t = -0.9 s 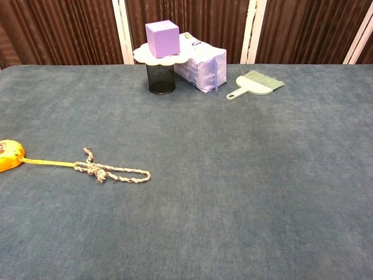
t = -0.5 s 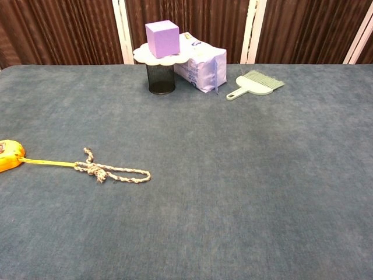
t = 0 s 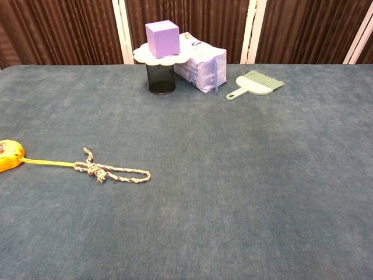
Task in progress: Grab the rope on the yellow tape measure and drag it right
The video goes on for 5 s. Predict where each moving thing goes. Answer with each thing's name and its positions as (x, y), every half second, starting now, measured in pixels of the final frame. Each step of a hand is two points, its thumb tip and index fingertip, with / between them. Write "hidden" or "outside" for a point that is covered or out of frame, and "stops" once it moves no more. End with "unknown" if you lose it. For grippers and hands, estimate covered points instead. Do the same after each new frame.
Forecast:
yellow tape measure: (8, 155) (8, 155) (8, 155) (8, 155) (8, 155) (8, 155) (8, 155) (8, 155) (12, 157) (24, 162) (72, 164)
knotted beige rope loop: (108, 171) (108, 171) (108, 171) (108, 171) (108, 171) (108, 171) (108, 171) (108, 171) (115, 174) (136, 170) (188, 154)
five-fingered robot hand: outside (351, 152)/(309, 77) (238, 156)/(203, 108) (191, 157)/(167, 127) (176, 174)/(153, 146) (162, 186)/(141, 163) (157, 189)/(141, 174) (153, 188)/(144, 178) (158, 187)/(156, 181) (180, 179)/(179, 175) (233, 152)/(232, 148)

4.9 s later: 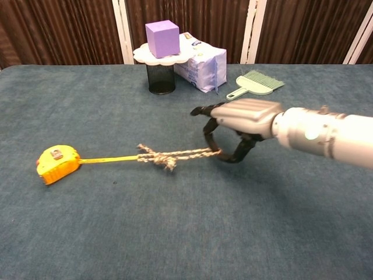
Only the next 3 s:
yellow tape measure: (58, 164) (125, 163) (203, 165) (270, 166) (293, 166) stops
knotted beige rope loop: (174, 156) (244, 142) (322, 142) (360, 138) (365, 149) stops
five-fingered robot hand: (219, 156)/(217, 152) (292, 136)/(290, 132) outside outside outside outside outside

